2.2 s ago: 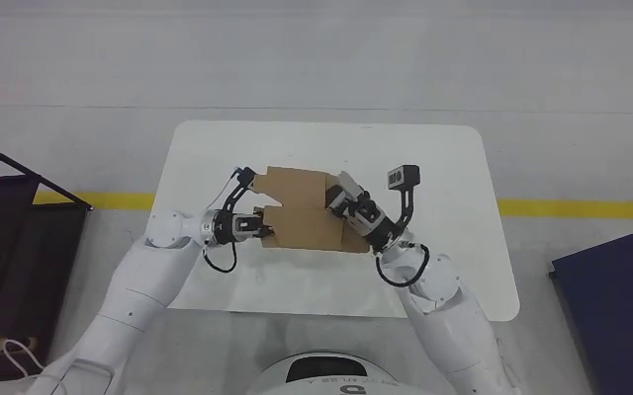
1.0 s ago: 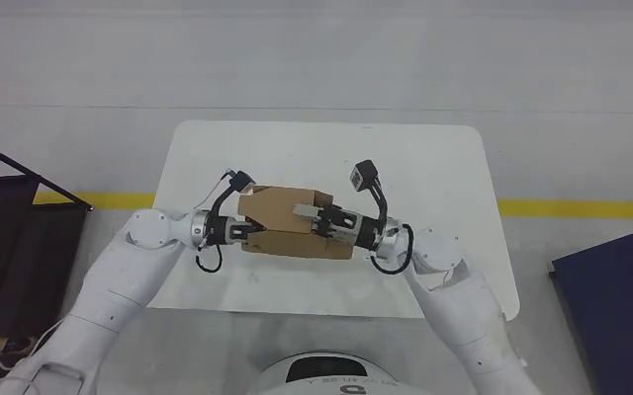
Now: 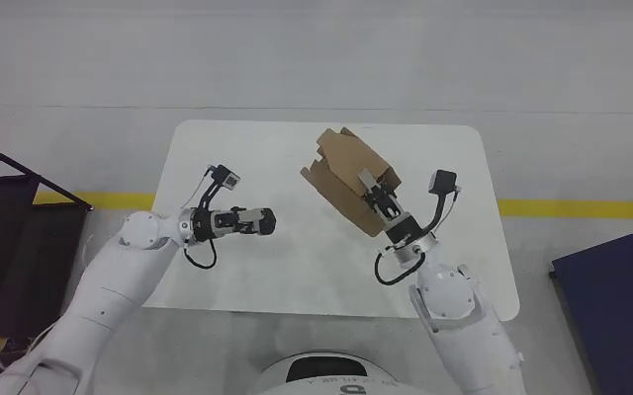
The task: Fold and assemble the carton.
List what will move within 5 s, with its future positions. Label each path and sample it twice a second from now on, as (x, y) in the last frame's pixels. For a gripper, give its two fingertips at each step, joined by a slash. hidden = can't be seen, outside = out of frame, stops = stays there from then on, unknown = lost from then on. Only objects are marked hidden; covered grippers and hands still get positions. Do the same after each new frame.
brown cardboard carton: (351, 181) (325, 180) (304, 182) (307, 191) (317, 190) (321, 191) (299, 200) (303, 196) (307, 193) (311, 194) (302, 196)
left gripper: (265, 213)/(275, 221) (282, 205)/(289, 214) (288, 197)/(293, 206) (260, 193)/(267, 199) (257, 193)/(267, 201) (256, 191)/(267, 199) (262, 177)/(269, 185) (262, 175)/(268, 182) (260, 174)/(267, 180) (252, 178)/(264, 184) (279, 205)/(283, 206)
right gripper: (362, 171)/(360, 176) (333, 182)/(332, 187) (315, 189)/(313, 193) (333, 179)/(330, 184) (342, 179)/(339, 184) (342, 180)/(339, 185) (307, 188)/(306, 193) (309, 182)/(308, 187) (315, 178)/(314, 183) (332, 181)/(328, 185) (327, 182)/(322, 186)

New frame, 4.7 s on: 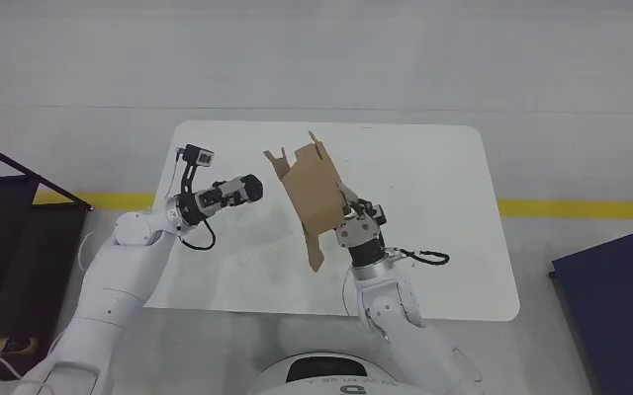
brown cardboard carton: (313, 195) (299, 196) (296, 197) (295, 212) (310, 211) (293, 221) (291, 222) (288, 222) (294, 226) (286, 230) (284, 232)
left gripper: (249, 180)/(262, 186) (287, 209)/(288, 210) (271, 188)/(277, 192) (239, 179)/(253, 182) (249, 188)/(262, 187) (267, 194)/(272, 190) (248, 185)/(258, 190) (229, 176)/(243, 189) (238, 175)/(250, 189) (258, 188)/(265, 195) (262, 201)/(268, 203)
right gripper: (339, 182)/(334, 186) (322, 182)/(318, 187) (321, 185)/(317, 190) (321, 196)/(317, 200) (336, 203)/(331, 206) (315, 208)/(311, 212) (312, 207)/(308, 211) (310, 206)/(306, 210) (315, 212)/(311, 216) (307, 217)/(303, 221) (305, 218)/(301, 222)

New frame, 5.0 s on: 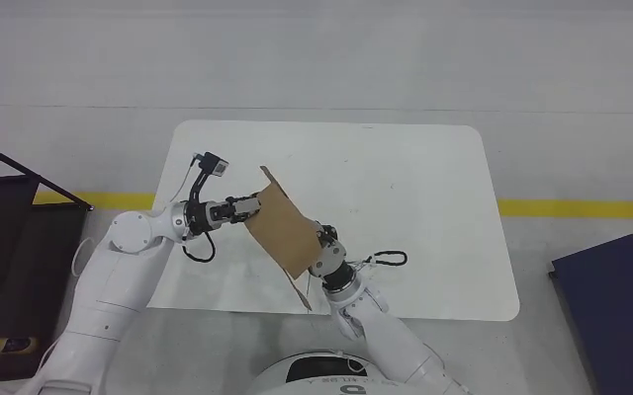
left gripper: (262, 201)/(268, 203) (258, 198)/(263, 200) (258, 198)/(261, 197) (267, 203)/(263, 192) (274, 207)/(265, 188) (276, 208)/(267, 191) (260, 198)/(254, 184) (201, 163)/(218, 173) (219, 154)/(247, 183) (217, 140)/(250, 183) (227, 121)/(262, 183)

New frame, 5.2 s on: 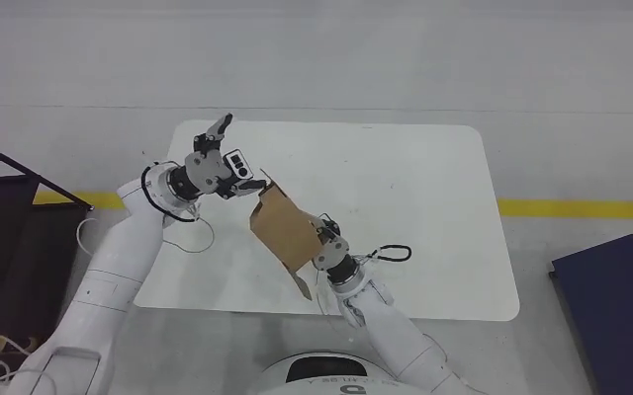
left gripper: (231, 114)/(267, 183) (256, 129)/(283, 197) (266, 152)/(281, 194) (274, 176)/(282, 195) (273, 188)/(275, 208) (267, 195)/(263, 226) (262, 201)/(250, 245) (262, 207)/(249, 253) (267, 212)/(255, 256) (272, 217)/(261, 258) (274, 214)/(260, 262)
right gripper: (303, 211)/(299, 215) (303, 211)/(299, 215) (306, 209)/(302, 213) (313, 206)/(309, 210) (313, 204)/(309, 208) (307, 203)/(304, 208) (301, 203)/(298, 208) (299, 204)/(296, 209) (299, 207)/(296, 212) stops

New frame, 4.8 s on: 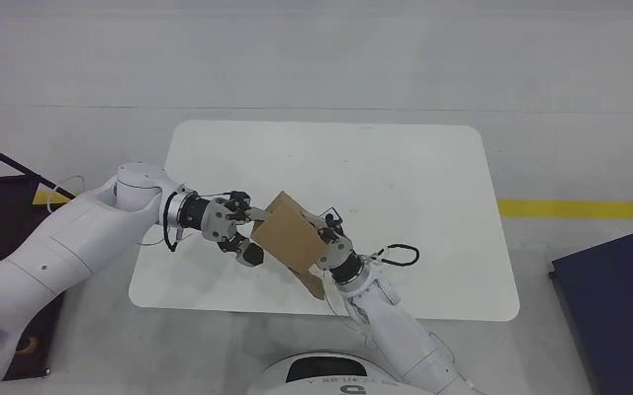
brown cardboard carton: (290, 235) (290, 234) (292, 230) (297, 234) (311, 234) (343, 214) (350, 205) stops
left gripper: (273, 216)/(261, 261) (275, 211)/(259, 264) (234, 165)/(235, 232) (187, 145)/(212, 210) (168, 137)/(203, 201) stops
right gripper: (301, 209)/(298, 214) (302, 209)/(299, 214) (307, 207)/(303, 212) (294, 216)/(294, 221) (290, 231)/(294, 233) (328, 219)/(332, 219) (334, 205)/(339, 206) (306, 163)/(360, 175) (322, 170)/(375, 181) (326, 187)/(379, 192) (328, 216)/(381, 214)

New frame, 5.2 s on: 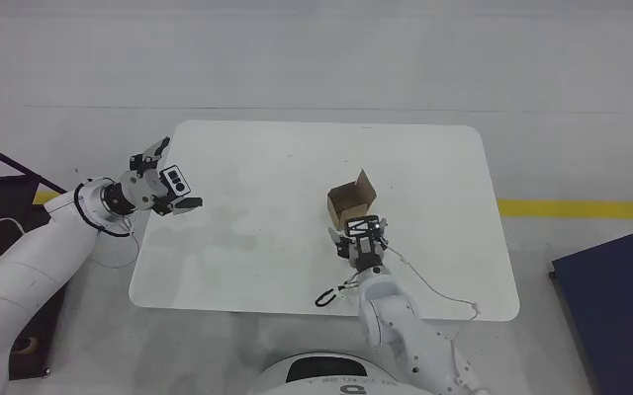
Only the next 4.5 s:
brown cardboard carton: (350, 204) (359, 199) (370, 194) (370, 194) (367, 193) (364, 192) (361, 192) (359, 191) (362, 195) (355, 202)
right gripper: (329, 228)/(382, 223) (350, 219)/(391, 216) (372, 209)/(424, 212) (404, 200)/(451, 207) (390, 197)/(434, 203) (381, 194)/(421, 198) (378, 191)/(416, 195) (376, 181)/(411, 186) (366, 188)/(394, 193) (364, 196)/(378, 197)

